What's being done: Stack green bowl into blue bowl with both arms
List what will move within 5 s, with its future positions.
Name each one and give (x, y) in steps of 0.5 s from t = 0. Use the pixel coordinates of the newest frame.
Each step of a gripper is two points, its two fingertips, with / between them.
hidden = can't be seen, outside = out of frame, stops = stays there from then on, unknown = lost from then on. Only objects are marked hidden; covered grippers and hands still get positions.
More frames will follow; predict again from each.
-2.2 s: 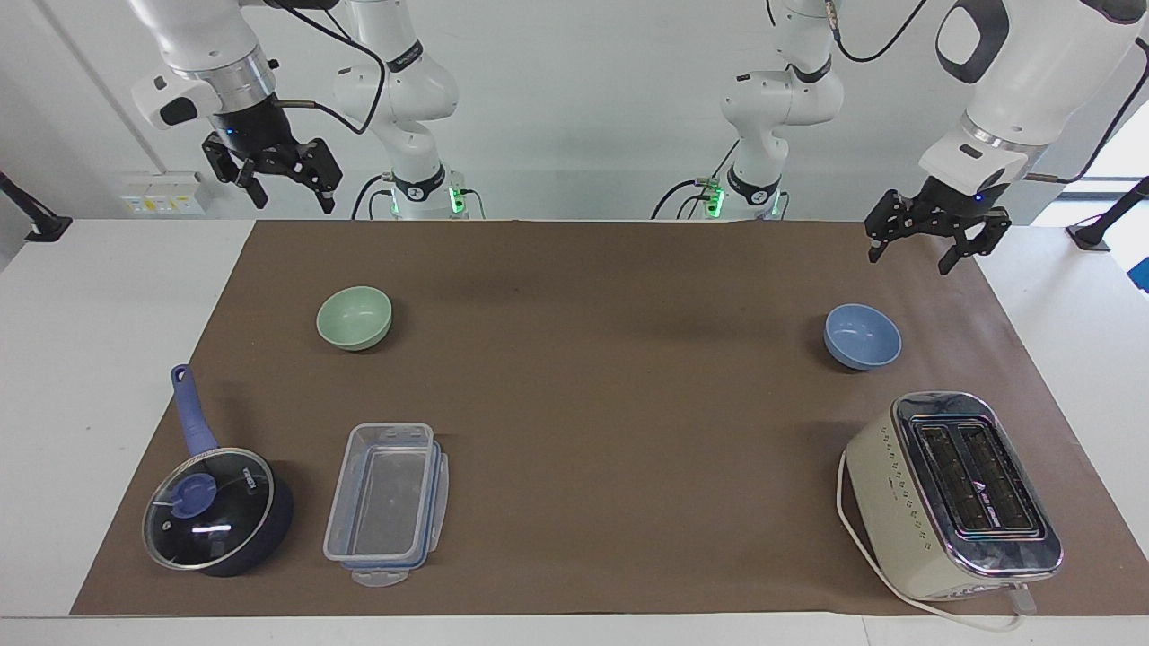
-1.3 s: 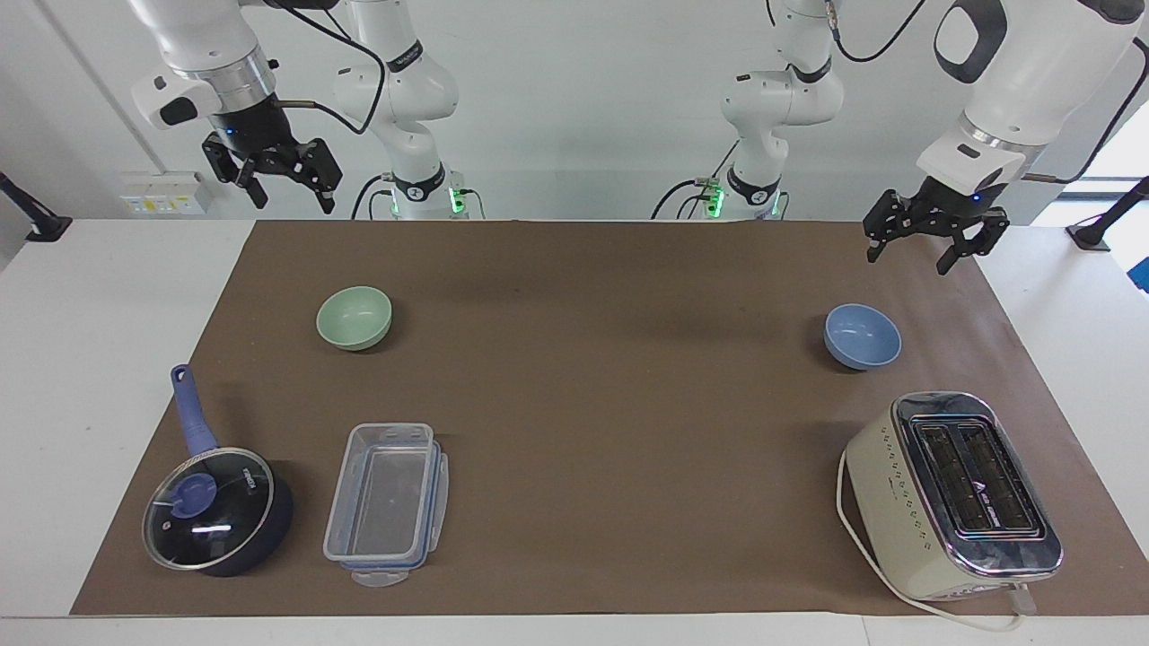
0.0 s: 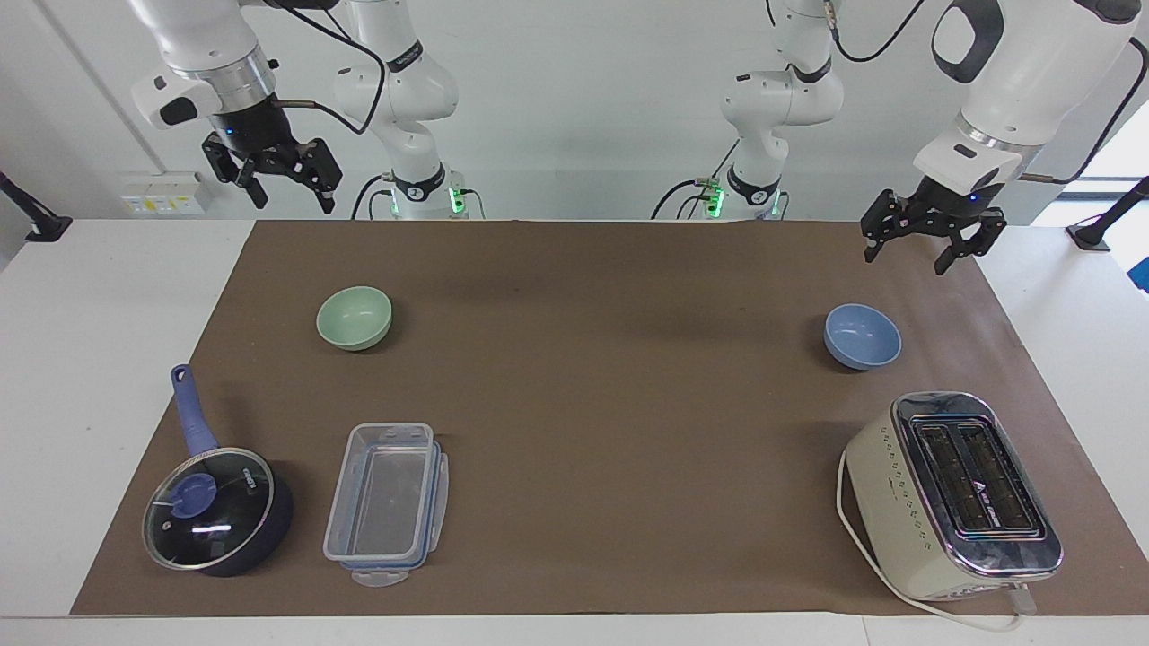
robot's left gripper: (873, 258)/(938, 269) (872, 258)/(937, 269) (872, 258)/(937, 269) (872, 258)/(937, 269) (872, 258)/(937, 269) (872, 258)/(937, 269) (872, 258)/(937, 269) (870, 263)/(932, 274) (902, 288)/(959, 300) (893, 322)/(943, 330) (877, 341)/(923, 347)

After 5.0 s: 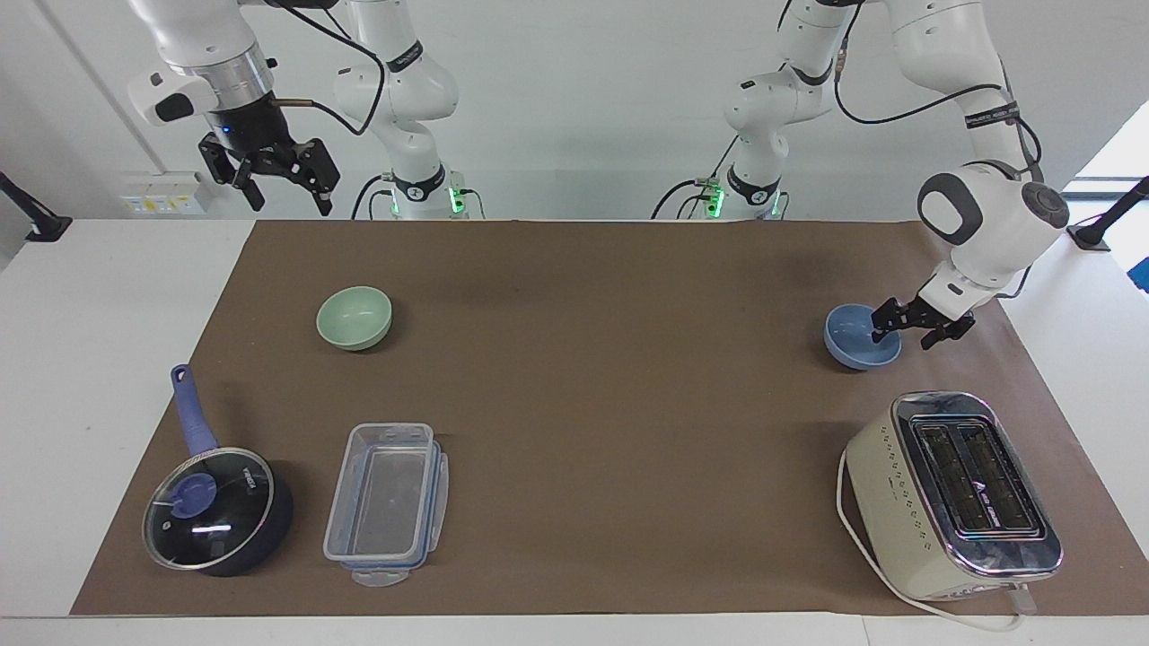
blue bowl: (862, 336) (860, 336) (849, 329) (777, 321) (661, 308) (601, 314) (579, 322) stops
robot's left gripper: (878, 341)/(924, 347) (870, 342)/(895, 345) (889, 343)/(891, 343) (821, 334)/(823, 335) (688, 316)/(690, 317) (623, 325)/(625, 326) (606, 331)/(609, 332) (590, 328)/(620, 334) (620, 319)/(667, 330) (732, 282)/(784, 296) (835, 242)/(899, 253)

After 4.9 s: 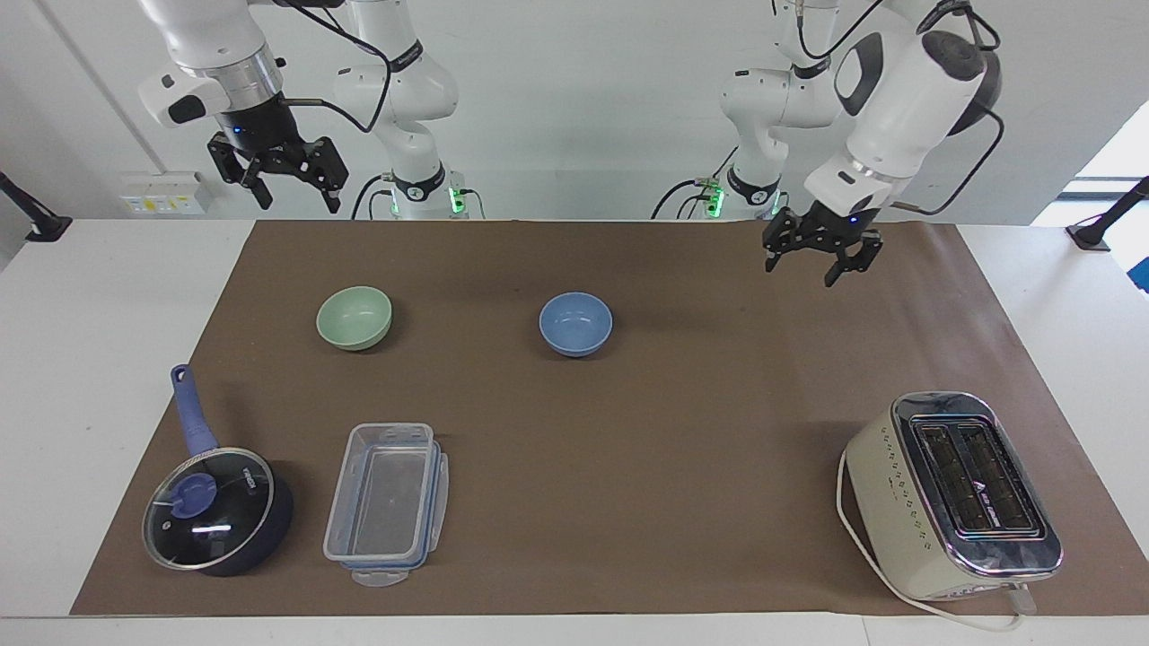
green bowl: (354, 318) (354, 318) (354, 318) (354, 318) (354, 318) (354, 318) (359, 319) (377, 308) (417, 303) (515, 295) (559, 302)
robot's left gripper: (819, 248)/(879, 259) (867, 239)/(934, 251) (861, 235)/(926, 248) stops
robot's right gripper: (266, 209)/(330, 211) (262, 263)/(322, 261) (284, 312)/(336, 307) (296, 320)/(344, 315) (304, 321)/(351, 317) (315, 327)/(334, 325) (320, 326)/(322, 326) (325, 318)/(327, 317) (434, 303)/(437, 303) (493, 298)/(496, 297) (525, 308)/(528, 308)

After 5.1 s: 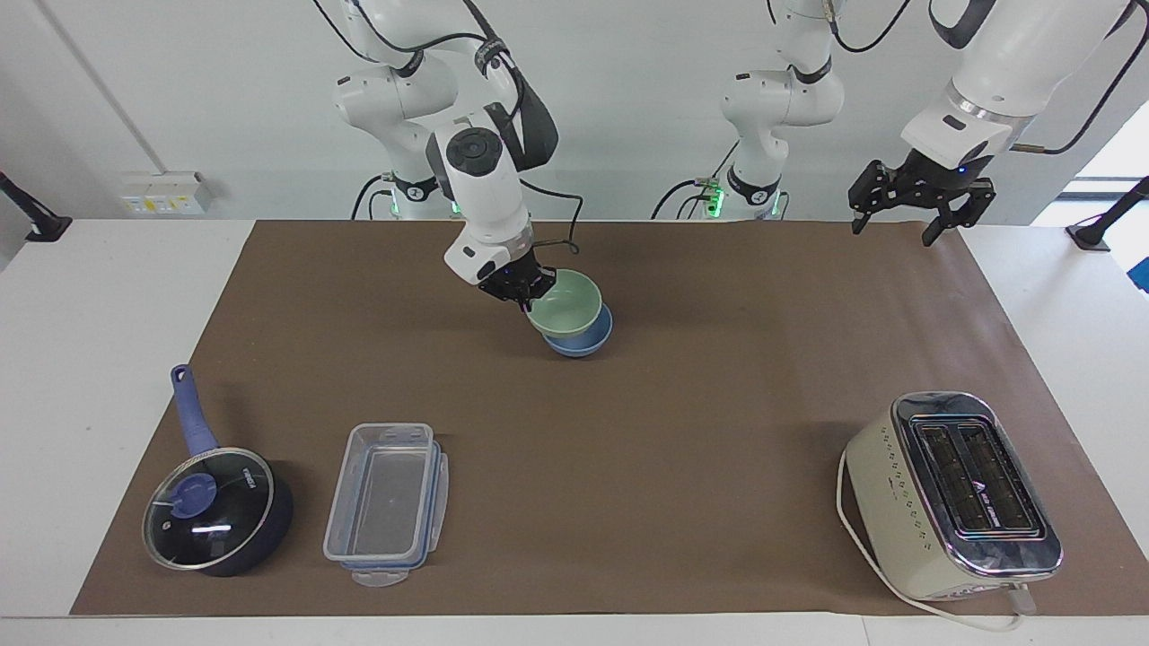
robot's right gripper: (525, 309)/(527, 309) (533, 313)/(535, 313) (535, 313)/(537, 313) (538, 316)/(541, 316) (543, 317)/(545, 317) (538, 318)/(549, 317) (517, 320)/(563, 316) (450, 316)/(504, 316) (361, 276)/(420, 280) (293, 209)/(355, 217) (242, 189)/(302, 199)

